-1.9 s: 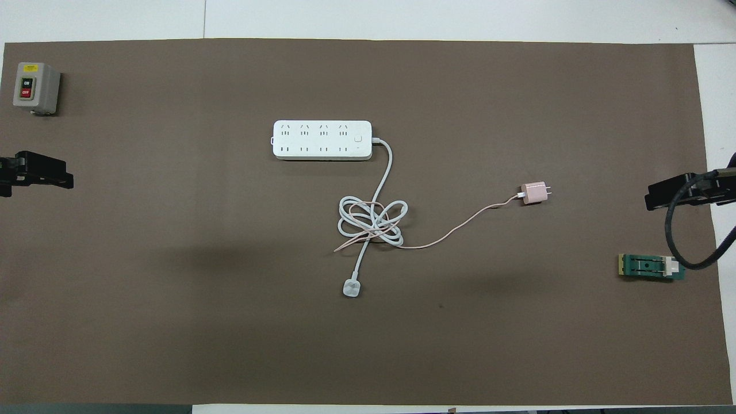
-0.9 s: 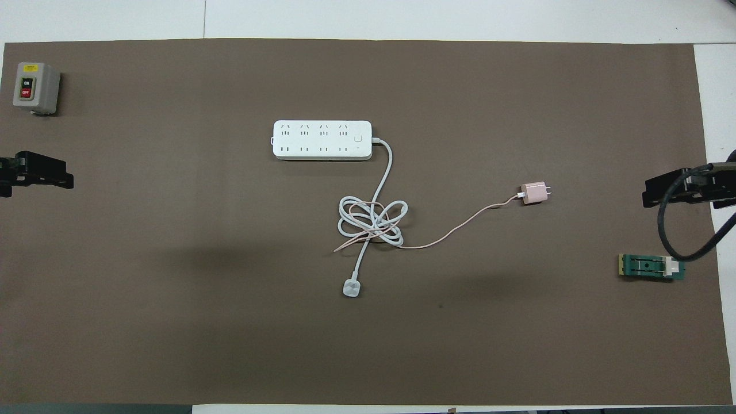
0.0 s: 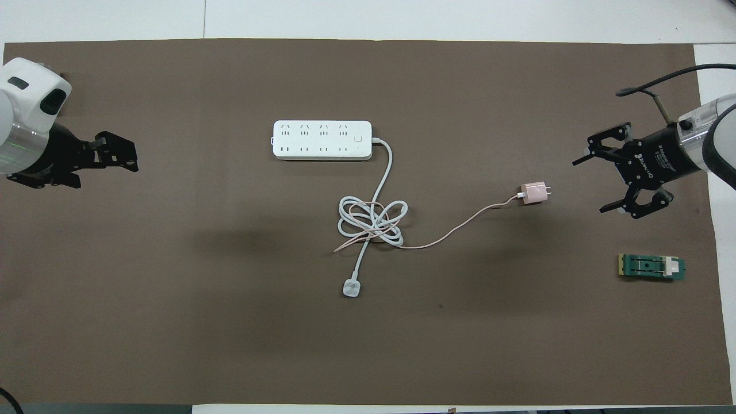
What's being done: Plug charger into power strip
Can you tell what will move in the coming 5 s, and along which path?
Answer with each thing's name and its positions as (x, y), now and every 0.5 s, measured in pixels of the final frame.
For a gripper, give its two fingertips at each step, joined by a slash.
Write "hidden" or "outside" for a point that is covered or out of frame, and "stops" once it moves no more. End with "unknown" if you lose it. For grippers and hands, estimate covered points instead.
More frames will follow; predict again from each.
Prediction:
pink charger: (534, 192) (534, 192) (534, 192) (534, 192) (534, 192) (534, 192) (519, 176) (471, 143) (393, 143) (338, 142) (328, 132)
robot's left gripper: (130, 165)/(77, 181) (184, 164)/(134, 177) (190, 154)/(143, 165) (195, 136)/(168, 149) (207, 124)/(209, 141) (239, 133)/(253, 150) (292, 139)/(301, 154) (299, 137)/(306, 152) (298, 135)/(306, 150) (306, 131)/(315, 147) (307, 128)/(315, 143)
robot's right gripper: (601, 207)/(576, 164) (583, 208)/(567, 167) (567, 217)/(553, 178) (553, 215)/(542, 177) (541, 215)/(531, 179) (535, 206)/(530, 186) (522, 188)/(517, 168) (467, 153)/(463, 130) (389, 157)/(385, 134) (338, 155)/(336, 131) (327, 145)/(325, 121)

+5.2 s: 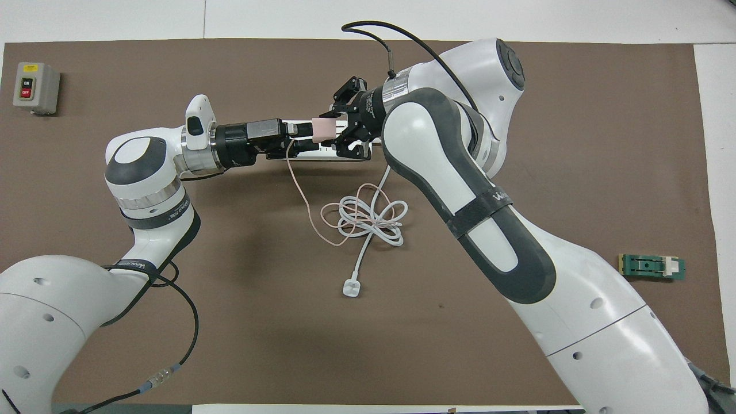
pink charger: (324, 129) (324, 128) (323, 129) (319, 131) (319, 131) (319, 131) (319, 130) (312, 122) (294, 106) (272, 98) (245, 115)
robot's left gripper: (310, 127)/(316, 142) (318, 133)/(322, 144) (319, 126)/(323, 138) (319, 122)/(323, 134) (315, 119)/(319, 132) (321, 122)/(322, 125) (321, 121)/(322, 125) (315, 113)/(317, 117) (296, 95)/(296, 102) (277, 88)/(275, 98) (247, 101)/(242, 115)
robot's right gripper: (325, 142)/(324, 119) (325, 141)/(324, 117) (324, 142)/(322, 118) (321, 143)/(319, 120) (320, 143)/(319, 119) (320, 143)/(319, 119) (320, 143)/(318, 115) (341, 140)/(340, 93) (407, 110)/(408, 61) (464, 100)/(464, 47) (515, 122)/(497, 72)

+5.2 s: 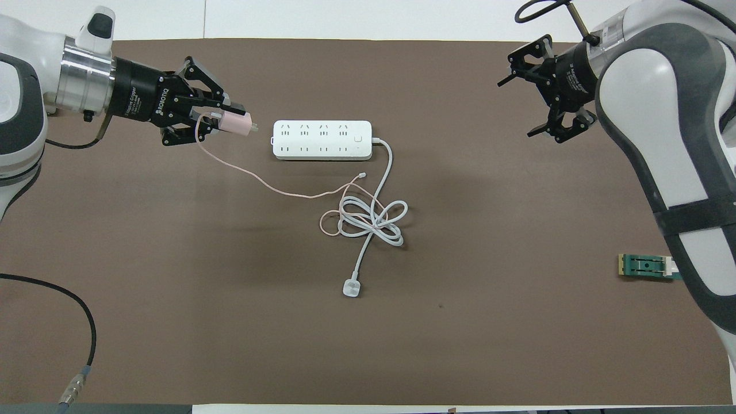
pink charger: (236, 123) (256, 145) (266, 153) (249, 135) (253, 129) (262, 125) (244, 124) (259, 120) (244, 109) (245, 102) (243, 108)
robot's left gripper: (241, 112)/(235, 126) (260, 133)/(252, 148) (268, 144)/(259, 158) (246, 127)/(238, 142) (251, 123)/(246, 138) (258, 118)/(255, 133) (237, 118)/(235, 133) (253, 113)/(251, 127) (235, 105)/(234, 118) (240, 95)/(238, 109) (239, 102)/(238, 116)
robot's right gripper: (533, 130)/(504, 86) (603, 133)/(554, 113) (670, 140)/(610, 145) (694, 193)/(633, 204) (701, 195)/(640, 204) (713, 194)/(649, 204) stops

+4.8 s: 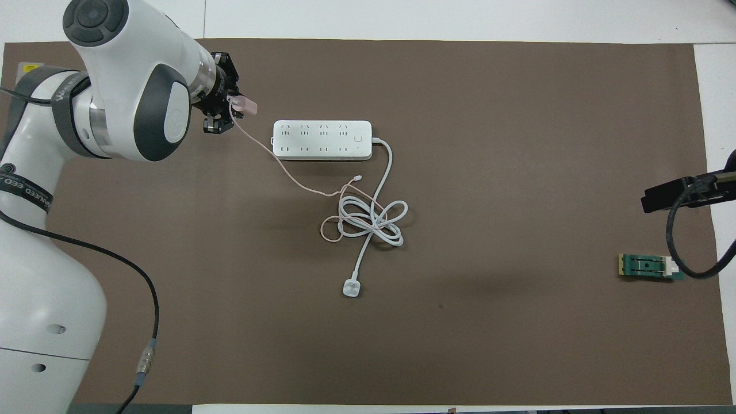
pink charger: (244, 106) (244, 114) (268, 130) (279, 136) (283, 144) stops
robot's left gripper: (239, 99)/(238, 113) (237, 110)/(237, 123) (260, 124)/(261, 137) (273, 130)/(273, 143) (277, 137)/(277, 150) stops

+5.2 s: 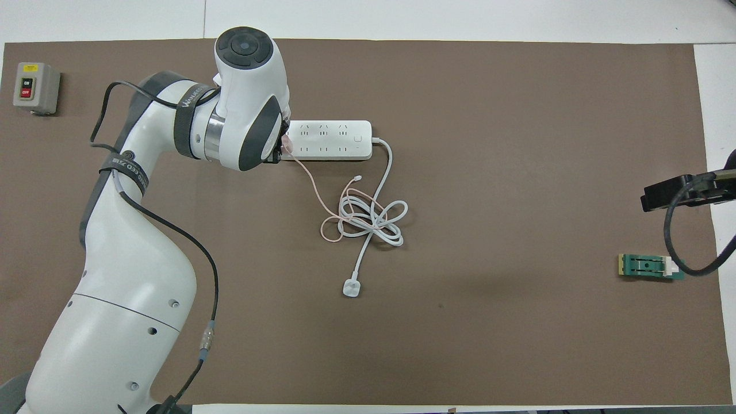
robot's left gripper: (277, 139)/(277, 151) (278, 140)/(277, 152) (278, 141)/(278, 152) (278, 141)/(278, 152) (267, 116)/(266, 157) (235, 110)/(215, 158) (134, 115)/(79, 146) (48, 144)/outside (52, 200)/outside (39, 207)/outside (46, 204)/outside

